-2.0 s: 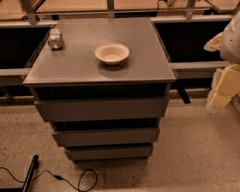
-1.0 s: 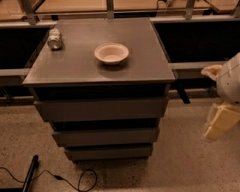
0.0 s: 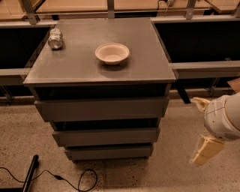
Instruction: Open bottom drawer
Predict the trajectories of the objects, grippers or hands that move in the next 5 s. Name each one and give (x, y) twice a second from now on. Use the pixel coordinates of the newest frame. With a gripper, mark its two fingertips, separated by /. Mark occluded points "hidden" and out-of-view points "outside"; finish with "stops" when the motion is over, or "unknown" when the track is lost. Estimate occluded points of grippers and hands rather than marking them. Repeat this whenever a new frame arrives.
robot gripper with tan fingers: (192, 99)/(194, 164) (174, 113)/(174, 171) (166, 126)/(162, 179) (163, 129)/(161, 183) (153, 133)/(155, 184) (141, 147)/(146, 190) (137, 155)/(143, 190) (136, 153)/(139, 190) (136, 153)/(137, 190) (135, 152)/(135, 189) (135, 151)/(134, 188)

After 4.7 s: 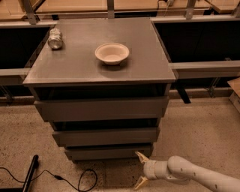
grey drawer: (109, 150) (109, 150) (109, 150) (109, 150) (109, 150) (109, 150) (109, 150) (109, 150) (109, 151) (108, 152) (108, 159)
robot gripper with tan fingers: (135, 152)/(135, 189) (135, 151)/(134, 187) (134, 150)/(134, 185) (135, 148)/(135, 182) (136, 147)/(135, 180) (137, 146)/(136, 178) (137, 145)/(135, 175) (136, 144)/(134, 172) (135, 145)/(132, 168) (132, 148)/(130, 164) (129, 160)/(129, 168)

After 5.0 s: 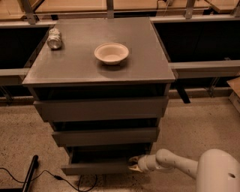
robot gripper with tan fingers: (129, 160)/(129, 168) (129, 167)/(128, 174) (129, 164)/(128, 179) (129, 158)/(129, 183) (130, 152)/(130, 188) (129, 150)/(130, 182) (129, 153)/(129, 170) (130, 156)/(129, 163) (130, 158)/(130, 163) (131, 161)/(130, 163) (129, 164)/(129, 166)

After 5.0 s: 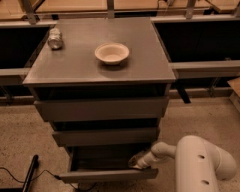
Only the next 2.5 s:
grey drawer: (109, 163) (109, 166) (109, 168) (109, 170) stops
robot gripper with tan fingers: (129, 164)/(129, 166) (128, 170)/(128, 172) (128, 175)/(128, 177) (128, 178)/(128, 181) (130, 175)/(130, 177) (132, 171)/(132, 173)

